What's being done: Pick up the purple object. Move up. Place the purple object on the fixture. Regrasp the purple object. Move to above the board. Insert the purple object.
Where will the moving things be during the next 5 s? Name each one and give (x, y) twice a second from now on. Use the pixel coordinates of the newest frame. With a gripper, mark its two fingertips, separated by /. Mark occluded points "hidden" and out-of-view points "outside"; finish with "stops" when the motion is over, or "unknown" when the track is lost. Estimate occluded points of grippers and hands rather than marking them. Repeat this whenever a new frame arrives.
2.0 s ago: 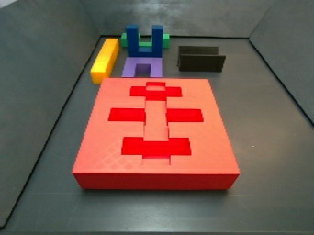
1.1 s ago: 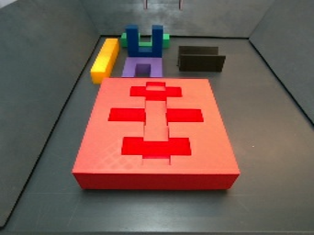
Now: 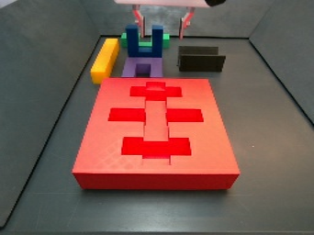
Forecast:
gripper: (179, 37)/(144, 36) (178, 56)/(144, 55) (177, 67)/(142, 66) (177, 68)/(143, 66) (174, 73)/(141, 71) (173, 75)/(141, 74) (175, 77)/(143, 75) (174, 80)/(142, 78) (174, 79)/(142, 77) (165, 79)/(150, 78) (167, 78)/(152, 78)

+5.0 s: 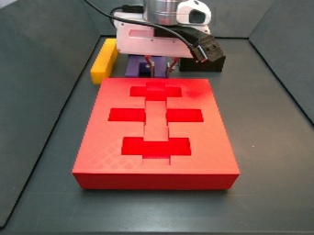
purple U-shaped block: (146, 69) (147, 67) (147, 61) (149, 53) (160, 44) (181, 38) (201, 38) (217, 30) (230, 24) (226, 13) (215, 16)
gripper: (167, 78)/(152, 78) (167, 79)/(153, 78) (169, 73)/(154, 72) (170, 59)/(155, 59) (184, 46)/(167, 47) (206, 34)/(188, 37) (227, 30)/(208, 34) (252, 14)/(232, 19) (261, 13)/(241, 18) (259, 4)/(239, 6) (245, 13)/(229, 11)

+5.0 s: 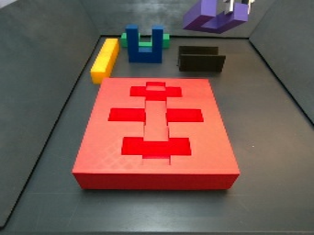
purple U-shaped block: (215, 16) (220, 10) (225, 5) (227, 6) (223, 21) (218, 35) (210, 37) (206, 43) (205, 47) (204, 49) (204, 50)
gripper: (245, 13)/(229, 11) (246, 10)/(231, 6) outside outside (255, 11)/(237, 10) (243, 31)/(227, 30) (234, 33)/(219, 32) (230, 40)/(216, 39) (229, 43)/(215, 42) (230, 43)/(216, 42) (241, 40)/(209, 38)

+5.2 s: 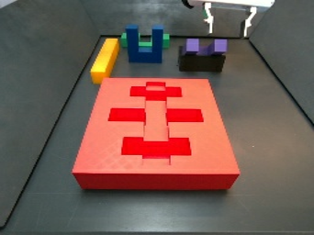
gripper: (243, 35)/(211, 33) (243, 39)/(211, 36) (244, 42)/(212, 39) (245, 44)/(211, 42) (244, 47)/(209, 46) (246, 43)/(211, 44) (249, 36)/(215, 38) (245, 32)/(211, 34) (238, 40)/(205, 42) (233, 45)/(202, 47) (231, 48)/(200, 50)

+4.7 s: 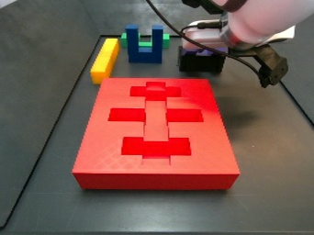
gripper: (232, 47)/(201, 49) (222, 48)/(209, 48) (224, 47)/(210, 47) (227, 45)/(213, 45) (229, 40)/(215, 40) outside outside outside outside outside outside

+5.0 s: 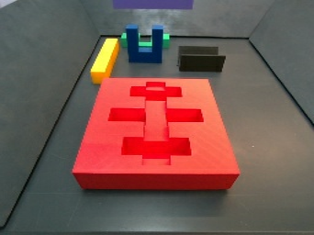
purple U-shaped block: hidden (156, 1) (165, 17) (165, 47) (160, 78) (157, 102) (159, 117) (158, 123) (157, 124) (156, 126) (155, 135)
gripper: outside outside outside (219, 8)/(180, 13) (209, 59)/(174, 62) (199, 86)/(167, 88) (204, 101)/(174, 103) (200, 107)/(170, 109) (200, 108)/(171, 109) (198, 111)/(169, 112) (195, 122)/(167, 122)

